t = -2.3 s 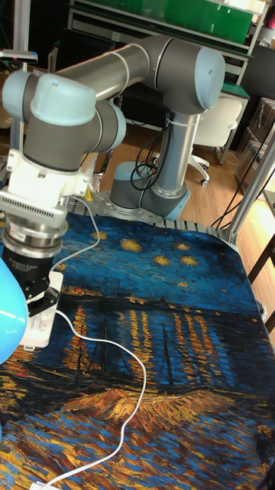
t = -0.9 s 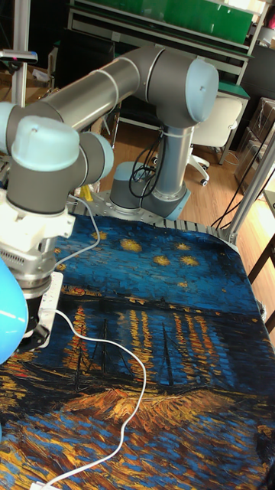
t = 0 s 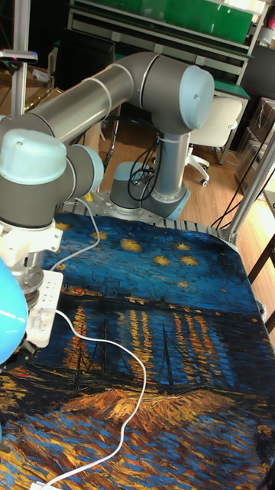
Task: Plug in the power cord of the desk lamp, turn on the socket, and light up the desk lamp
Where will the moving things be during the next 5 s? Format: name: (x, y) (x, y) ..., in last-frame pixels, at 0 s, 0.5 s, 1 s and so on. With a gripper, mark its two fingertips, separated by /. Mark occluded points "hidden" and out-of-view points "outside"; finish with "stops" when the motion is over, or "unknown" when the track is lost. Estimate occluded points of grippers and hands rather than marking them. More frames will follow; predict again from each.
black two-finger gripper: (0, 380)/(2, 381) (0, 390)/(1, 391) (0, 398)/(0, 399) (0, 402)/(0, 403) (0, 404)/(0, 405) (0, 405)/(0, 406) (0, 407)/(0, 407) (0, 408)/(0, 409) (0, 405)/(0, 406) (0, 401)/(0, 402) (0, 397)/(0, 398)

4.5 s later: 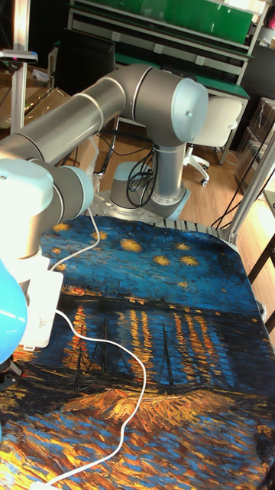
black two-finger gripper: (0, 401)/(0, 402) (0, 397)/(0, 398) (0, 390)/(0, 391) (0, 383)/(0, 384) (11, 365)/(13, 366) (22, 347)/(26, 348) (31, 337)/(35, 338) (42, 324)/(46, 325) (53, 311)/(57, 312) (55, 311)/(59, 311) (55, 315)/(59, 315)

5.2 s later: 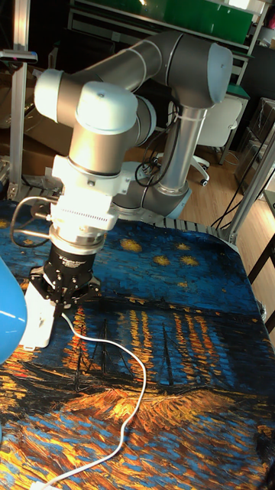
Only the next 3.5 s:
black two-finger gripper: (55, 316)/(59, 317) (69, 309)/(73, 310) (83, 302)/(86, 303) (91, 296)/(94, 297) (100, 289)/(103, 290) (109, 281)/(113, 282) (112, 283)/(115, 283) (113, 283)/(116, 284)

